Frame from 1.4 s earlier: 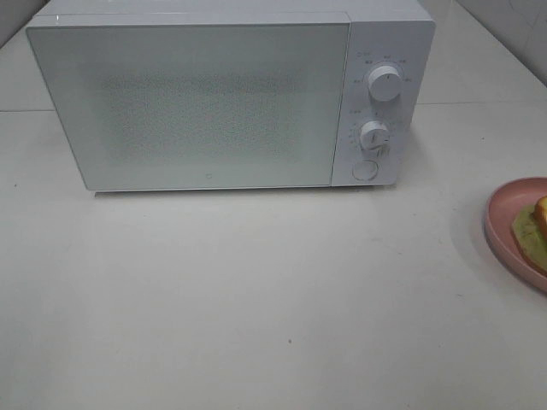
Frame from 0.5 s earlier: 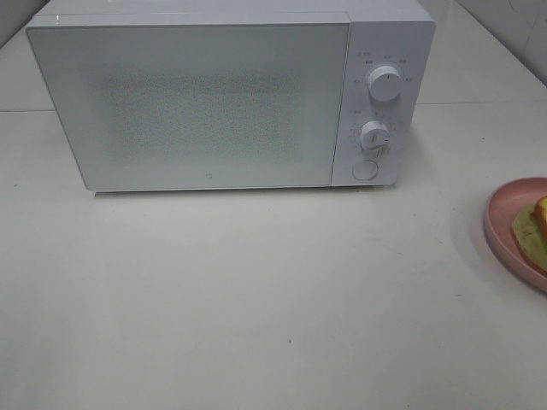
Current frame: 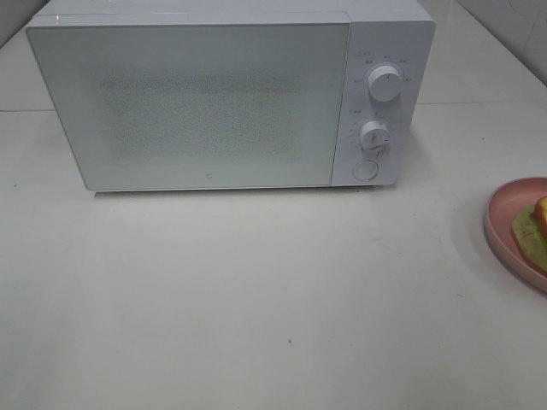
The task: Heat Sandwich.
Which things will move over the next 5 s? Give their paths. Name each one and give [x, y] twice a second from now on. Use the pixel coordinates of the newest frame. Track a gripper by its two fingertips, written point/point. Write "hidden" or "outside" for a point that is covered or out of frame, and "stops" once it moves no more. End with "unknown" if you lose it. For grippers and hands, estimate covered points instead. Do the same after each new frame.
black robot gripper: outside outside outside [519, 125]/[522, 110] [513, 133]/[511, 106] [518, 147]/[521, 110] [468, 177]/[478, 136] [405, 210]/[421, 168] [387, 230]/[402, 189] [402, 210]/[407, 178] [418, 205]/[419, 178]

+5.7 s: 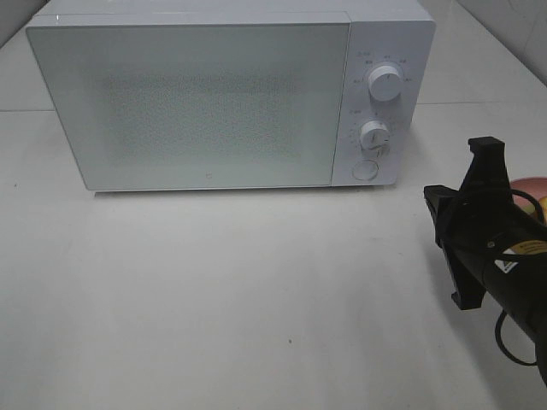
white microwave door: [200, 107] [200, 107] [200, 107] [200, 107] [200, 107] [200, 107] [199, 110] [199, 113] [187, 125] [159, 151] [131, 177]
black robot gripper: [429, 198]/[428, 190] [411, 208]/[409, 199] [390, 209]/[388, 201] [380, 193]/[378, 186] [370, 182]/[368, 175] [368, 173]/[367, 167] [366, 173]/[365, 167] stops

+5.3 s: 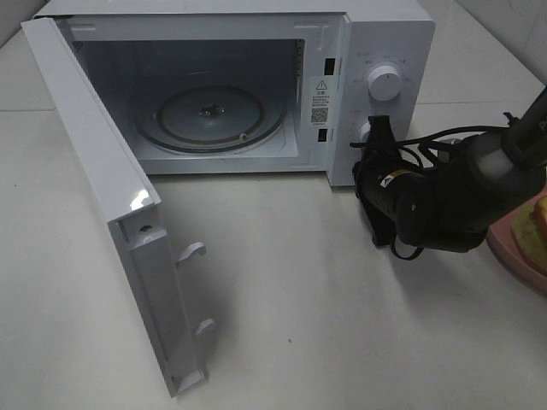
black robot gripper: [362, 173]/[362, 167] [370, 186]/[370, 179] [380, 201]/[379, 192] [393, 228]/[395, 215] [407, 256]/[412, 237] [432, 260]/[437, 238] [466, 249]/[469, 225] [499, 237]/[501, 212] [499, 240]/[502, 213] [496, 244]/[500, 217] [498, 246]/[503, 223]

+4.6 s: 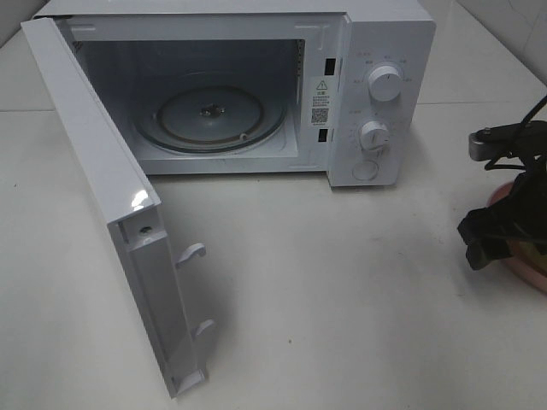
pink plate with sandwich: [537, 234] [538, 235] [539, 236] [540, 237] [542, 231] [543, 225] [539, 222] [522, 227] [490, 225] [447, 223] [404, 227]
black robot gripper: [496, 245]/[500, 218] [499, 247]/[503, 225] [502, 250]/[506, 233] [504, 254]/[509, 241] [509, 251]/[514, 240] [514, 249]/[518, 239] [518, 257]/[521, 245] [510, 262]/[512, 250] [489, 262]/[491, 249] [462, 247]/[463, 232] [440, 234]/[439, 213]

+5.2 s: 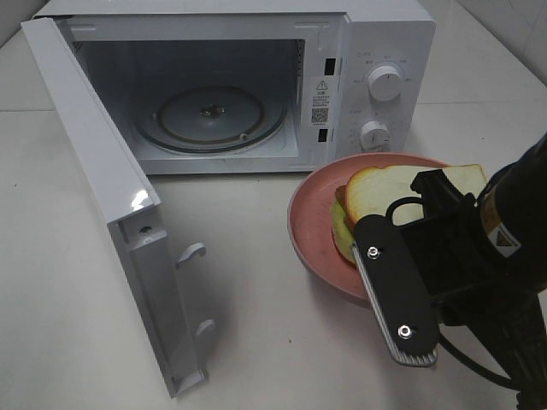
pink plate with sandwich: [387, 229] [361, 220] [330, 220] [337, 211] [319, 193] [292, 173] [266, 154] [245, 148] [229, 142] [219, 134] [221, 122]
black robot gripper: [431, 229]/[430, 206] [408, 210]/[402, 180] [380, 212]/[370, 183] [391, 200]/[384, 171] [372, 179]/[365, 151] [343, 157]/[337, 130] [315, 135]/[309, 108] [291, 130]/[285, 105] [272, 125]/[265, 101] [259, 120]/[252, 97] [249, 110]/[243, 88]

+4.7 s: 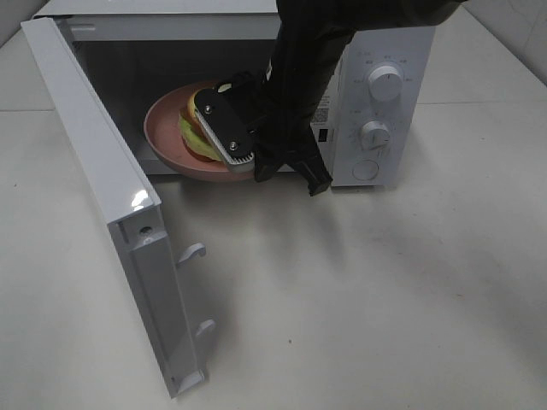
pink plate with sandwich: [218, 130] [222, 118] stops
black robot gripper: [255, 115]/[248, 92] [247, 107]/[241, 86] [244, 107]/[238, 86] [240, 112]/[235, 86] [240, 118]/[234, 71] [244, 122]/[239, 67] [261, 128]/[255, 66] [288, 141]/[283, 69] [328, 156]/[332, 68] [375, 183]/[402, 86] [433, 217]/[475, 141]

